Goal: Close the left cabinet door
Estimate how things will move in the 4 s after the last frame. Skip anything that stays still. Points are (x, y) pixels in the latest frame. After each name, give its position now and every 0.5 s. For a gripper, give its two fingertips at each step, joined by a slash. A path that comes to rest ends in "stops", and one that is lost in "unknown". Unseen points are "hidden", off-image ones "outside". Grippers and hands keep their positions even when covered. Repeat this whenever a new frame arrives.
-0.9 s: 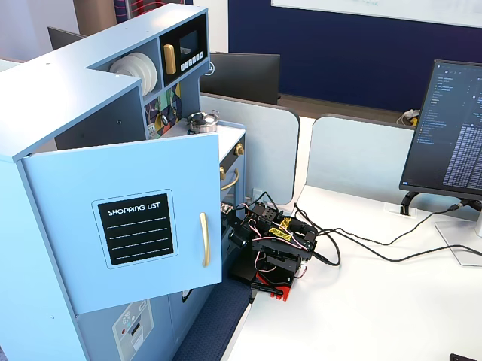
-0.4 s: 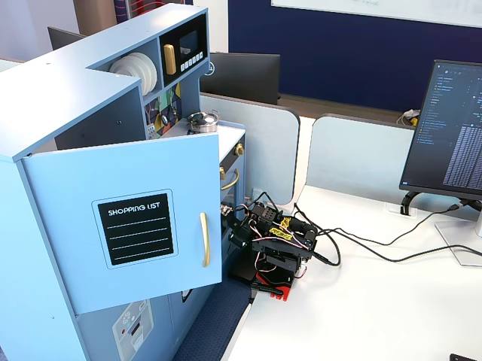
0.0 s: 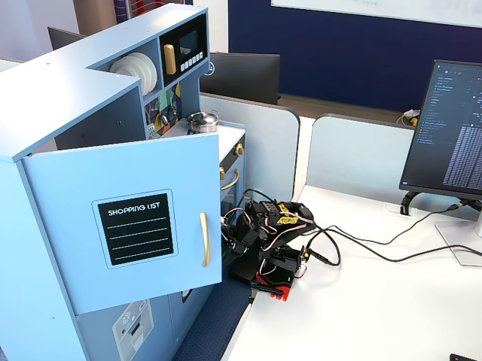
light blue cabinet door with shopping list: (133, 220) (133, 220) (133, 220) (132, 220) (130, 216) (111, 199) (98, 196) stops
black robot gripper: (206, 268)/(215, 275) (231, 301)/(243, 307) (240, 317)/(252, 322) (223, 316)/(234, 324) (197, 307)/(208, 314) (142, 248)/(148, 259) (142, 231)/(147, 241) (196, 240)/(199, 244) (217, 248)/(220, 251)

